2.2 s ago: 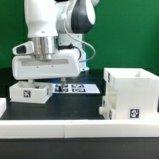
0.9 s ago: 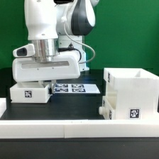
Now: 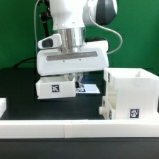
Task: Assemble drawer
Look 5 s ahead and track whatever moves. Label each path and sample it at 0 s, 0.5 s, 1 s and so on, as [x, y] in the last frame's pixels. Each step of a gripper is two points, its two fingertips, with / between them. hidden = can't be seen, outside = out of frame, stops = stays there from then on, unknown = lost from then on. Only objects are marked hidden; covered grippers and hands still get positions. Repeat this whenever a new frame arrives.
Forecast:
white drawer tray with knob: [56, 87] [59, 90] [63, 92] [70, 92] [76, 92] [82, 93] [86, 94] [89, 94] [90, 93] [90, 94] [94, 95]
gripper: [74, 88]/[76, 88] [70, 90]/[71, 90] [70, 90]/[71, 90] [71, 89]/[71, 89] [71, 90]/[71, 89] [74, 91]/[74, 91] [78, 92]/[78, 91] [78, 93]/[77, 92] [79, 92]/[79, 91] [80, 93]/[80, 92] [83, 93]/[83, 93]

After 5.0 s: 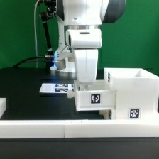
white drawer tray with knob: [94, 95] [97, 96] [100, 96] [101, 95] stops
gripper: [83, 93]/[83, 93] [86, 94]/[86, 93] [89, 94]/[89, 93] [90, 93]/[89, 93] [90, 93]/[89, 93] [89, 93]/[89, 93] [92, 93]/[88, 88] [86, 81]/[83, 75] [76, 88]/[72, 80] [69, 91]/[66, 83] [76, 100]/[72, 89]

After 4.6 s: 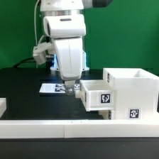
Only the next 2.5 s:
white drawer tray with knob: [102, 95] [102, 95] [106, 95] [114, 95] [123, 95] [126, 95]
gripper: [69, 93]/[66, 84] [79, 101]/[75, 90] [85, 102]/[81, 91] [93, 103]/[88, 92] [105, 103]/[99, 92] [89, 102]/[85, 90]

